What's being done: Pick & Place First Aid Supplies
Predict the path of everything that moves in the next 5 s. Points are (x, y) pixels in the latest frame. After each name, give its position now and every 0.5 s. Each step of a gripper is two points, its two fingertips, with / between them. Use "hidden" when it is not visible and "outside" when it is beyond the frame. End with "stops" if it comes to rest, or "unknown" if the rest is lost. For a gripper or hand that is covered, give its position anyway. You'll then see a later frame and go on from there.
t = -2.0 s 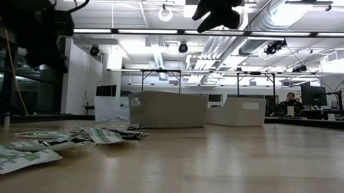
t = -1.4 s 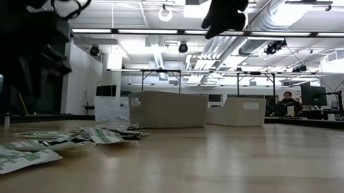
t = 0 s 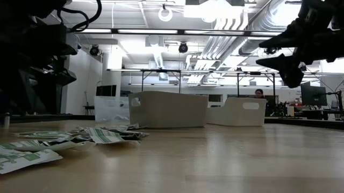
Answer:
green and white flat packet: (70, 132) (70, 132) (70, 132) (70, 132) (70, 132) (67, 131) (57, 128) (67, 108) (116, 73) (158, 73) (167, 89)
robot's left gripper: (58, 98)/(34, 92) (59, 98)/(33, 93) (49, 102)/(19, 99) (56, 102)/(31, 100) (56, 119)/(30, 121) (44, 130)/(27, 133) (34, 132)/(29, 133) (30, 109)/(30, 109) (111, 63)/(111, 63) (152, 69)/(152, 69) (155, 88)/(155, 88)
robot's right gripper: (259, 45)/(256, 59) (265, 47)/(261, 60) stops

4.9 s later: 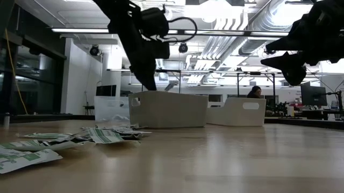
green and white gauze packet: (107, 129) (107, 129) (107, 129) (107, 129) (107, 129) (107, 129) (107, 129) (107, 129) (108, 127) (110, 125) (111, 122)
robot's left gripper: (157, 85)/(157, 85) (155, 89)/(155, 88) (128, 80)/(125, 78) (104, 83)/(98, 82) (94, 107)/(83, 106) (100, 107)/(92, 106) (90, 119)/(82, 120) (88, 117)/(79, 117) (100, 114)/(94, 113) (94, 125)/(87, 127) (85, 129)/(83, 130)

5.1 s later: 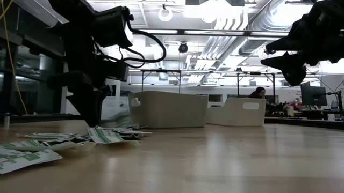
green and white gauze packet: (112, 121) (126, 97) (141, 72) (155, 77) (162, 85) hidden hidden hidden hidden hidden hidden
robot's left gripper: (84, 130)/(83, 130) (73, 107)/(73, 107) (131, 65)/(131, 65) (150, 71)/(150, 71) (153, 85)/(153, 85) (152, 81)/(151, 80) (133, 68)/(130, 67) (117, 66)/(112, 65) (112, 86)/(104, 87) (115, 94)/(101, 97) (122, 104)/(105, 110)

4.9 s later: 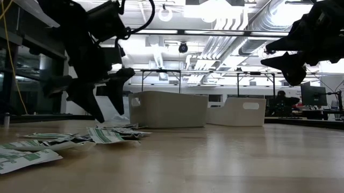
small white packet: (111, 128) (111, 128) (111, 128) (111, 128) (107, 125) (85, 124) (115, 88) (140, 78) (157, 81) hidden hidden
robot's left gripper: (124, 102)/(106, 109) (122, 106)/(105, 110) (120, 115)/(104, 119) (109, 126)/(96, 128) (101, 129)/(98, 129) (86, 114)/(86, 114) (116, 75)/(116, 75) (137, 71)/(137, 71) (153, 75)/(153, 75) (161, 87)/(161, 87) (159, 85)/(158, 86)

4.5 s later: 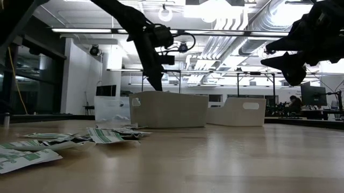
robot's left gripper: (161, 87)/(161, 87) (159, 85)/(158, 86) (135, 77)/(132, 77) (120, 94)/(115, 94) (126, 104)/(122, 106) (129, 106)/(126, 108) (129, 112)/(127, 114) (130, 111)/(128, 113) (130, 114)/(128, 115) (130, 116)/(129, 117) (127, 116)/(127, 116)

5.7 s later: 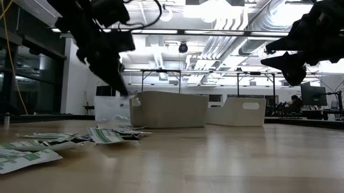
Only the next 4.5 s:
small wrapped adhesive bandage: (130, 95) (149, 41) (154, 32) (158, 24) (162, 17) (163, 17) (166, 16) (170, 16) (205, 34) (225, 69)
robot's left gripper: (127, 85)/(127, 85) (146, 35)/(146, 35) (158, 21)/(158, 21) (156, 13)/(156, 13) (156, 9)/(156, 9) (157, 9)/(157, 9) (159, 6)/(159, 6) (161, 4)/(161, 4) (146, 2)/(152, 2) outside
robot's right gripper: (266, 47)/(261, 60) (266, 47)/(261, 60) (259, 46)/(259, 61) (242, 10)/(242, 23) (182, 8)/(188, 18) (163, 12)/(171, 20) (167, 23)/(167, 24) (169, 24)/(169, 24) (206, 32)/(206, 32) (230, 72)/(230, 72)

